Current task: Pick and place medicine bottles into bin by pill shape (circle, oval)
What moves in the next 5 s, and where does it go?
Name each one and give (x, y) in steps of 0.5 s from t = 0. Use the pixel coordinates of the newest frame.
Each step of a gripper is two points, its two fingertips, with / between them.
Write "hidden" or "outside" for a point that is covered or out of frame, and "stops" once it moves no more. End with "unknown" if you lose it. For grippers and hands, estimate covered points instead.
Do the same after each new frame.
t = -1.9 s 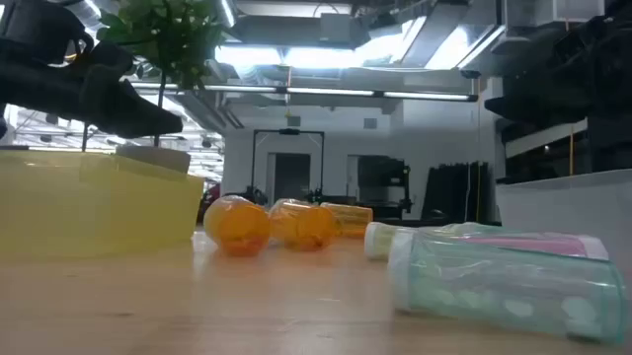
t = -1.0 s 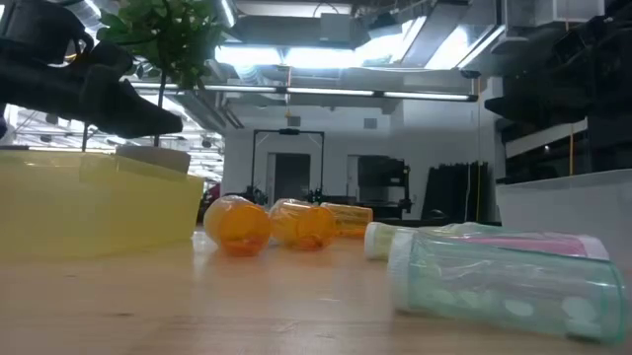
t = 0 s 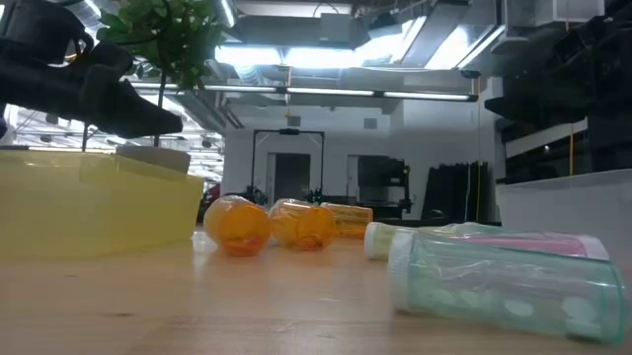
robot's left gripper: (182, 129)/(180, 123) (182, 129)/(180, 123) (182, 127)/(182, 122) (183, 98)/(188, 90) (182, 74)/(186, 62) (182, 78)/(189, 64) (200, 90)/(203, 76) (211, 52)/(207, 33) (214, 70)/(208, 57) (202, 107)/(196, 87) (210, 114)/(205, 100)
robot's right gripper: (508, 88)/(484, 106) (507, 84)/(484, 103) (502, 81)/(484, 112) (497, 39)/(482, 73) (482, 38)/(480, 64) (456, 51)/(465, 65) (421, 72)/(425, 92) (374, 70)/(377, 97) (362, 62)/(366, 84) (365, 79)/(369, 105) (365, 79)/(369, 104)

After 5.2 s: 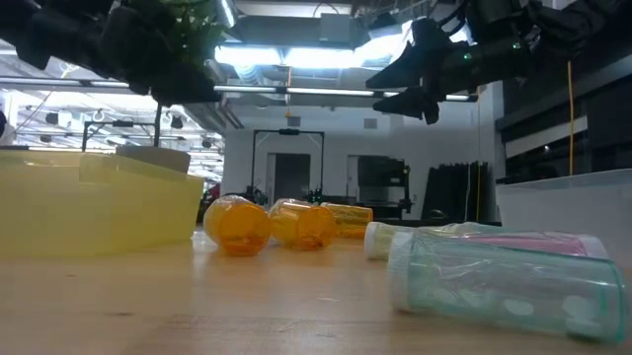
robot's left gripper: (219, 97)/(213, 88) (214, 118)/(210, 104) (222, 98)/(207, 81) (212, 121)/(200, 109) (202, 134)/(191, 122) (197, 140)/(187, 128) stops
robot's right gripper: (364, 85)/(371, 107) (364, 84)/(371, 109) (353, 90)/(363, 111) (396, 142)/(398, 157) (422, 182)/(430, 195) (434, 175)/(443, 191) (475, 206)/(471, 205) (491, 227)/(487, 223) (487, 244)/(481, 240) (488, 251)/(479, 248) (453, 236)/(448, 237)

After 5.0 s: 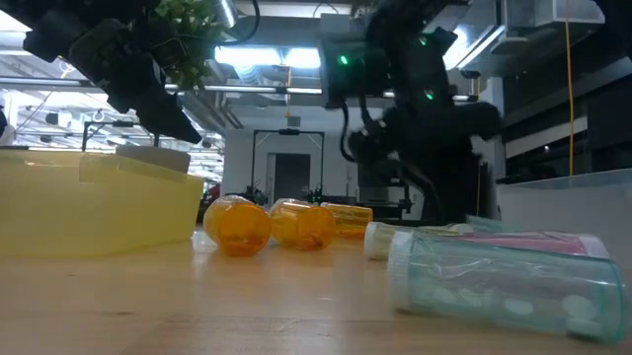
teal pill bottle: (481, 228) (451, 148) (523, 99) (560, 127) (546, 132) hidden hidden hidden hidden hidden hidden
robot's right gripper: (453, 236)/(448, 237) (438, 138)/(428, 146) (491, 93)/(479, 99) (536, 132)/(532, 137) (519, 131)/(519, 136) (515, 132)/(517, 139) (442, 93)/(444, 112) (441, 158)/(439, 178) (435, 226)/(443, 232) (426, 222)/(434, 229) (408, 215)/(420, 222)

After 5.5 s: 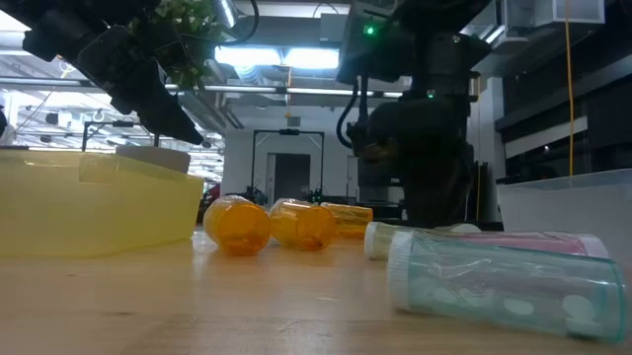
yellow pill bottle: (451, 238) (451, 238) (451, 238) (451, 238) (455, 238) (459, 238) (457, 238) (462, 239) (474, 239) (432, 176) (491, 117)
robot's right gripper: (419, 249)/(430, 252) (389, 223)/(400, 226) (413, 199)/(432, 200) (423, 201)/(445, 200) (434, 221)/(458, 221) (425, 250)/(448, 247) (398, 246)/(412, 245) (431, 250)/(446, 246) (434, 248)/(440, 246) (393, 177)/(396, 178) (456, 127)/(456, 124)

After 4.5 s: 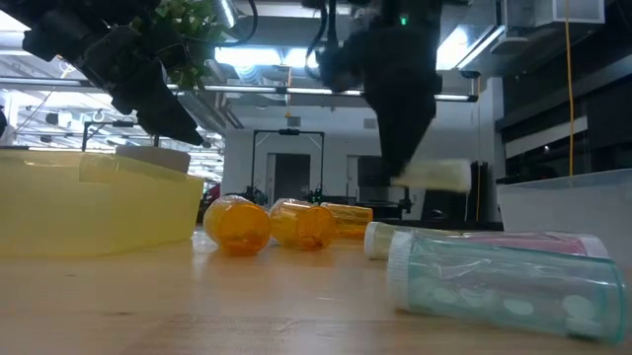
yellow pill bottle: (432, 176) (491, 117) (528, 131) (566, 145) (603, 159) hidden hidden hidden hidden hidden hidden
robot's right gripper: (393, 177)/(396, 178) (456, 127)/(456, 124) (542, 137)/(538, 133) (576, 161)/(575, 156) (561, 165)/(559, 162) (559, 166)/(559, 160) (526, 165)/(530, 158) (408, 125)/(411, 140) (422, 211)/(414, 214) (420, 240)/(412, 239) (418, 259)/(411, 252)

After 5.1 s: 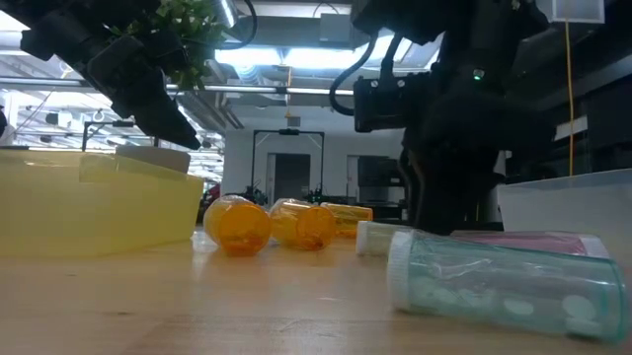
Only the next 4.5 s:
yellow pill bottle: (402, 243) (416, 208) hidden hidden hidden hidden hidden hidden hidden hidden
robot's right gripper: (419, 260)/(413, 254) (435, 220)/(433, 216) (489, 115)/(492, 109) (581, 169)/(588, 163) (583, 177)/(595, 166) (521, 130)/(517, 150) (499, 165)/(483, 186) (458, 123)/(438, 155) (410, 121)/(397, 150) (443, 142)/(428, 169)

